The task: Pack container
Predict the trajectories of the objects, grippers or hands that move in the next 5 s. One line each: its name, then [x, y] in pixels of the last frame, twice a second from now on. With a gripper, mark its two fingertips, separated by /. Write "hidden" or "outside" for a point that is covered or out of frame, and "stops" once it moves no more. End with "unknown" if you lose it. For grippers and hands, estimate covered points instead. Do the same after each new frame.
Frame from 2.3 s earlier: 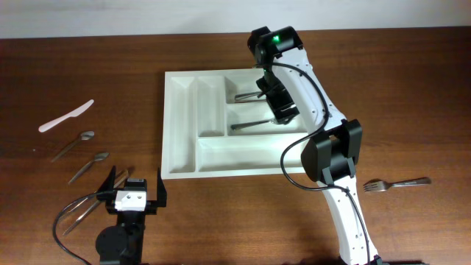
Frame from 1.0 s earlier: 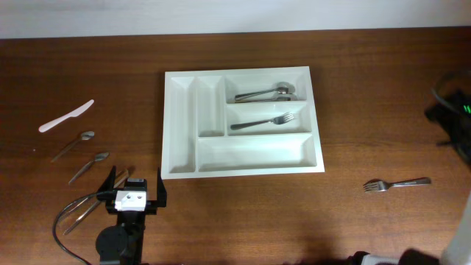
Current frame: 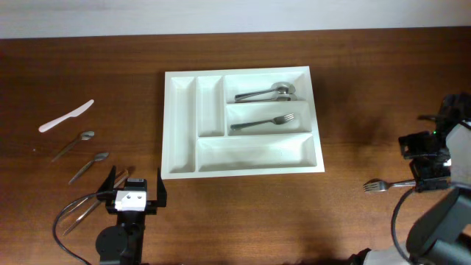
robot's right gripper: [405, 156]/[418, 190] [398, 158]/[412, 190] [394, 159]/[408, 191] [396, 170]/[411, 202] [393, 169]/[406, 201] [390, 168]/[401, 200] [392, 171]/[404, 203] [395, 174]/[405, 201] [398, 183]/[402, 194] [400, 188]/[400, 188] [397, 186]/[397, 186]

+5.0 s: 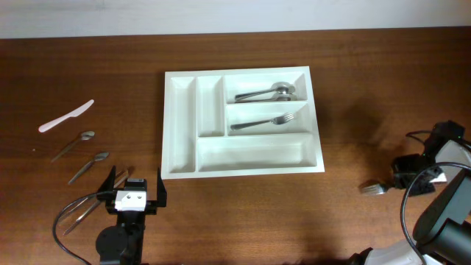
metal fork: [395, 185] [388, 145] [341, 102] [322, 103] [301, 110] [279, 118] [265, 122] [262, 127] stops
robot's right gripper: [397, 186]/[397, 186] [390, 138]/[390, 138] [339, 99]/[339, 99] [320, 100]/[320, 100] [290, 112]/[290, 112] [279, 117]/[279, 117] [266, 120]/[267, 121] [269, 109]/[272, 118] [323, 55]/[355, 74] [394, 87]/[436, 99] [405, 136]/[451, 144]

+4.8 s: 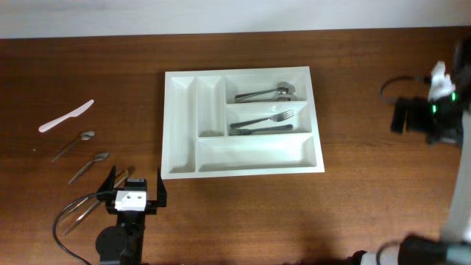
robot's left gripper: [116, 167]/[157, 169] [116, 167]/[157, 169] [116, 167]/[157, 169] [116, 167]/[157, 169] [125, 173]/[165, 177] [114, 153]/[157, 157] [105, 184]/[142, 167] [112, 235]/[104, 198] [107, 221]/[92, 189] [106, 225]/[93, 198] [94, 203]/[86, 172]
robot's right gripper: [393, 128]/[438, 138] [399, 146]/[440, 154] [388, 148]/[426, 154] [399, 148]/[435, 159] stops

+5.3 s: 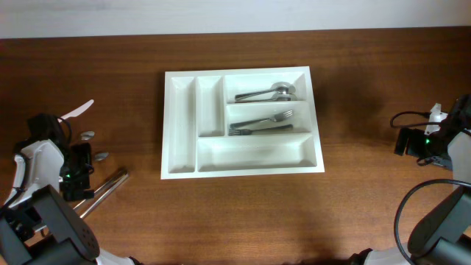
robot's left gripper: [87, 198]/[86, 165] [95, 206]/[90, 174] [99, 207]/[97, 173] [111, 221]/[104, 188] [110, 214]/[101, 183] [104, 205]/[96, 170] [99, 213]/[83, 181] [98, 219]/[82, 190] [102, 215]/[84, 188] [107, 216]/[89, 189] [108, 215]/[90, 188]

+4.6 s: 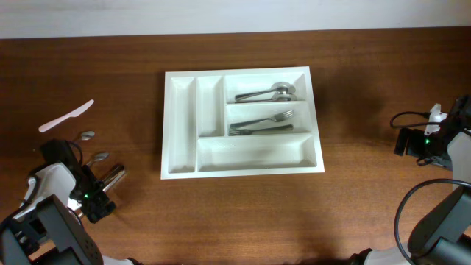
metal tongs: [92, 198] [94, 199] [88, 194] [78, 186] [68, 177] [115, 155] [174, 137] [218, 140] [236, 130] [253, 126] [250, 131]
robot's left gripper: [107, 215]/[89, 189] [108, 213]/[91, 189] [105, 206]/[97, 195] [103, 203]/[101, 200] [90, 184]/[88, 180] [110, 141]/[110, 136] [185, 139]/[186, 134] [226, 142]/[229, 138] [241, 127]/[246, 126] [255, 128]/[259, 127] [253, 135]/[257, 129]

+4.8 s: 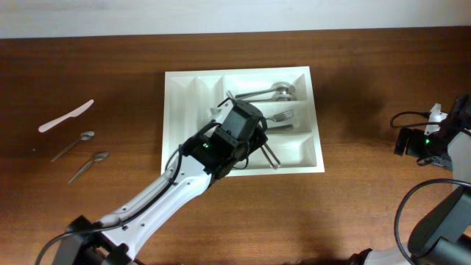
metal tongs: [251, 132] [249, 131] [248, 137] [248, 146] [247, 153] stops
robot's left gripper: [254, 135]/[259, 131] [250, 133]/[252, 126] [255, 147]/[256, 143] [252, 154]/[252, 149] [251, 159]/[254, 145] [260, 145]/[263, 128] [244, 101]/[271, 78] [126, 107]/[154, 83] [67, 118]/[108, 112] [64, 119]/[102, 132] [70, 129]/[103, 143]

